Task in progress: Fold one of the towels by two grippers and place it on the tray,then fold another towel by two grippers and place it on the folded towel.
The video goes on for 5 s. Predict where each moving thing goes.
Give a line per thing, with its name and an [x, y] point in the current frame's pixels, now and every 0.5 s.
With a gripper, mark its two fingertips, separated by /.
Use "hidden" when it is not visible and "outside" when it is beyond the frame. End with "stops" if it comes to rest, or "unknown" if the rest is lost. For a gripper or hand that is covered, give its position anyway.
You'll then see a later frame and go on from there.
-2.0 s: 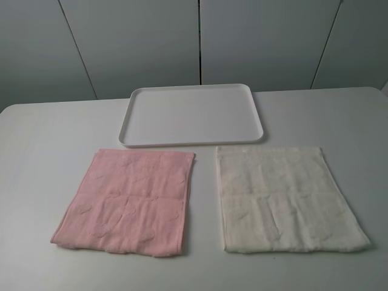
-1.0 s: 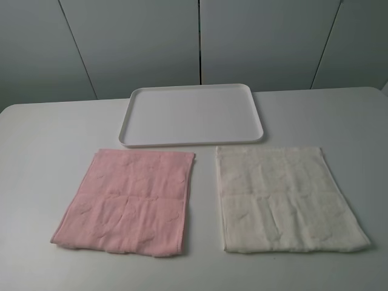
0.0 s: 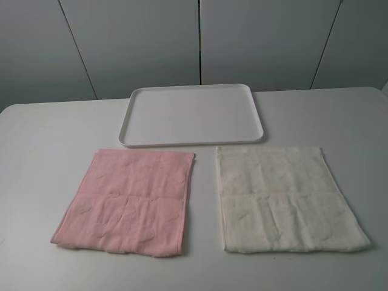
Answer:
left gripper: outside outside outside [104, 145]/[90, 109] [149, 184]/[142, 152] [189, 203]/[186, 174] [211, 230]/[207, 200] [213, 230]/[210, 201] stops
right gripper: outside outside outside [322, 148]/[346, 106] [342, 161]/[357, 114] [349, 182]/[358, 133] [367, 240]/[361, 187] [383, 268]/[371, 213] [384, 274]/[371, 224] [386, 284]/[372, 236] [383, 279]/[366, 237]

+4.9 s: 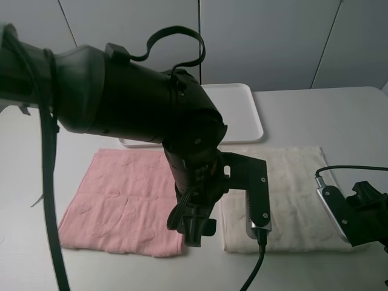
left gripper: [215, 229]/[211, 199] [214, 229]/[210, 200] [214, 230]/[210, 201] [222, 241]/[219, 213] [233, 257]/[230, 228] [244, 272]/[241, 244] [240, 274]/[238, 246] [241, 272]/[239, 247] [241, 266]/[240, 249] [241, 256]/[240, 249] [242, 239]/[242, 236]
right gripper: [386, 283]/[367, 236] [374, 268]/[363, 240] [363, 252]/[359, 243] [360, 249]/[358, 244] stops

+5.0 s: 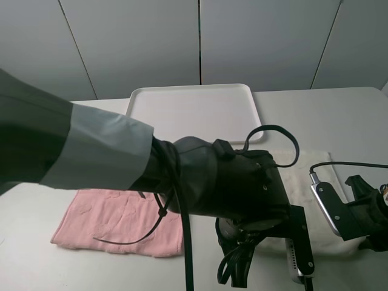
cream towel: [290, 203] [290, 202] [289, 196] [288, 181] [288, 171] [286, 166] [285, 167] [284, 169] stops
left gripper: [242, 239]/[242, 236] [242, 238]/[242, 235] [241, 206]/[241, 202] [238, 182]/[238, 179] [234, 157]/[234, 154] [232, 145]/[232, 142] [231, 145]/[229, 139] [230, 141]/[214, 128] [229, 154]/[204, 142] [227, 171]/[198, 160] [226, 173]/[196, 163]
right gripper: [359, 247]/[356, 242] [355, 241]/[354, 237] [346, 234]/[344, 227] [344, 213]/[344, 207] [341, 178]/[341, 173] [336, 162]/[336, 157] [335, 161]/[327, 155] [329, 147]/[314, 145] [361, 153]/[322, 150] [378, 170]/[325, 165] [373, 167]/[322, 161]

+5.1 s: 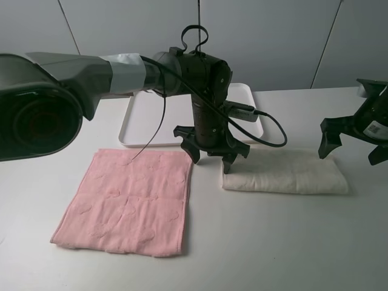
cream towel: [283, 170] [283, 170] [283, 171] [283, 171] [281, 171] [279, 172] [279, 169] [271, 167] [261, 166] [254, 166] [247, 166]
right gripper: [372, 164]/[321, 158] [368, 177]/[321, 171] [364, 181]/[319, 175] [353, 182]/[320, 178] [337, 178]/[319, 179] [328, 176]/[317, 179] [327, 164]/[320, 168] [306, 151]/[300, 152] [283, 147]/[277, 146] [267, 151]/[262, 148] [252, 155]/[247, 151]

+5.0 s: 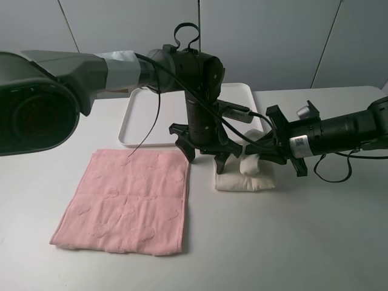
cream towel: [247, 166] [244, 167] [243, 166] [242, 166] [242, 165] [242, 165] [242, 165] [238, 165] [233, 165] [216, 116] [210, 59]
left gripper: [219, 173]/[191, 162] [218, 173]/[190, 162] [216, 162]/[187, 153] [212, 138]/[183, 134] [213, 121]/[184, 119] [211, 115]/[183, 114] [212, 114]/[184, 113] [213, 114]/[184, 113] [215, 114]/[187, 113] [184, 76]/[158, 80] [167, 82]/[142, 86]
right gripper: [251, 155]/[246, 151] [247, 157]/[242, 153] [246, 157]/[240, 154] [246, 156]/[240, 152] [242, 155]/[233, 139] [271, 152]/[255, 136] [277, 167]/[260, 152] [258, 169]/[249, 162] [249, 165]/[243, 162] [232, 107]/[227, 104] [225, 50]/[220, 47]

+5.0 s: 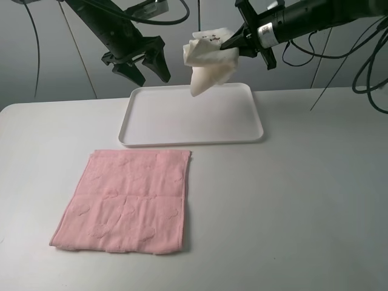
cream towel: [210, 59] [193, 71] [182, 85] [187, 107] [189, 114] stops
left gripper: [167, 82]/[142, 86] [166, 83]/[141, 86] [166, 83]/[141, 86] [166, 83]/[141, 86] [161, 84]/[136, 84] [132, 98]/[110, 89] [79, 129]/[60, 102] [32, 185]/[19, 149] [18, 215]/[16, 175] [24, 221]/[25, 179] [32, 237]/[30, 199]
right gripper: [225, 50]/[220, 47] [206, 61]/[201, 59] [194, 76]/[186, 72] [206, 104]/[184, 94] [226, 96]/[198, 93] [245, 86]/[217, 91] [256, 98]/[235, 105] [227, 140]/[223, 126] [194, 192]/[202, 148] [192, 219]/[194, 164] [179, 236]/[179, 191]

